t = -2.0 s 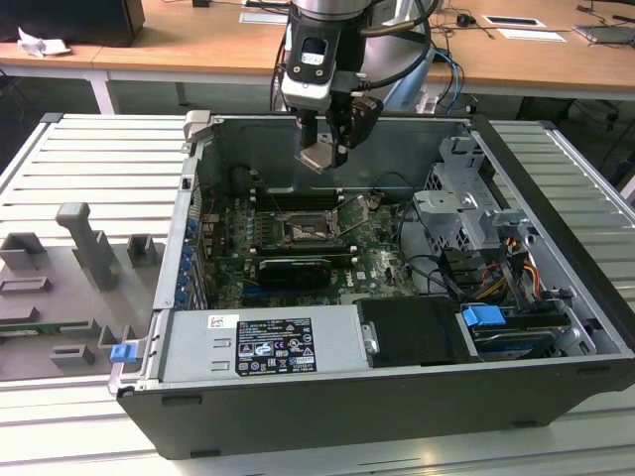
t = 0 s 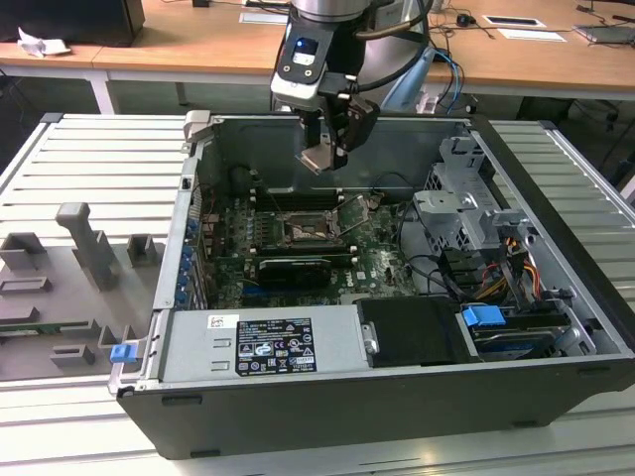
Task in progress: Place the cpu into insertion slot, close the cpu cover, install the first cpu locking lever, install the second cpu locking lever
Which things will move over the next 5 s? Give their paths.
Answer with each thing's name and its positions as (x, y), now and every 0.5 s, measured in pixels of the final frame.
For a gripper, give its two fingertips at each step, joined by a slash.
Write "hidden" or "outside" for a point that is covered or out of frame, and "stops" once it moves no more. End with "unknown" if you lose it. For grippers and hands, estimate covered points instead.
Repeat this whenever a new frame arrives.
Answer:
gripper: (336, 172)/(314, 154) (336, 173)/(315, 155) (336, 175)/(316, 156) (335, 176)/(317, 157) (335, 177)/(318, 157) (334, 178)/(319, 158) (334, 179)/(320, 159) stops

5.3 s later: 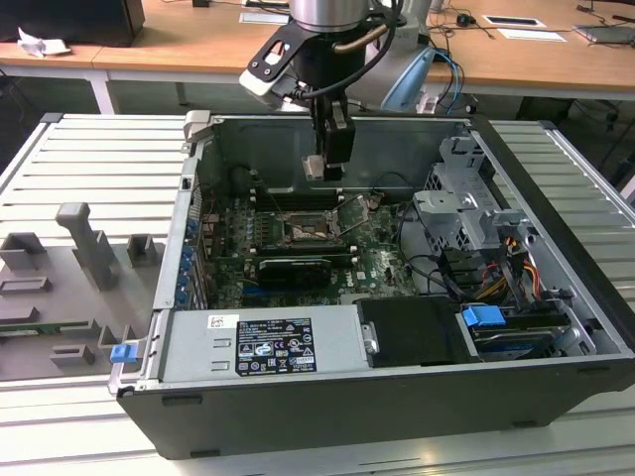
silver square CPU: (322, 168) (323, 168) (324, 169) (324, 171) (324, 175) (324, 178) (323, 181) (323, 184) (323, 187) stops
gripper: (331, 184)/(325, 163) (331, 185)/(325, 164) (330, 187)/(326, 165) (329, 188)/(327, 166) (328, 192)/(327, 170) (328, 194)/(327, 173) (328, 199)/(327, 177) (328, 202)/(326, 181) (328, 204)/(326, 183) stops

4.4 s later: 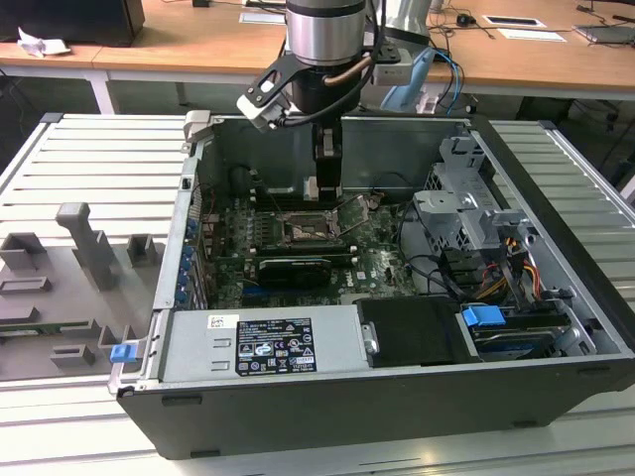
silver square CPU: (322, 189) (322, 191) (322, 193) (322, 195) (322, 197) (321, 198) (321, 200) (321, 201) stops
gripper: (327, 206)/(326, 185) (327, 208)/(326, 187) (327, 210)/(326, 188) (327, 212)/(326, 190) (327, 214)/(325, 192) (326, 215)/(325, 193) (326, 216)/(325, 195) (326, 218)/(325, 197) stops

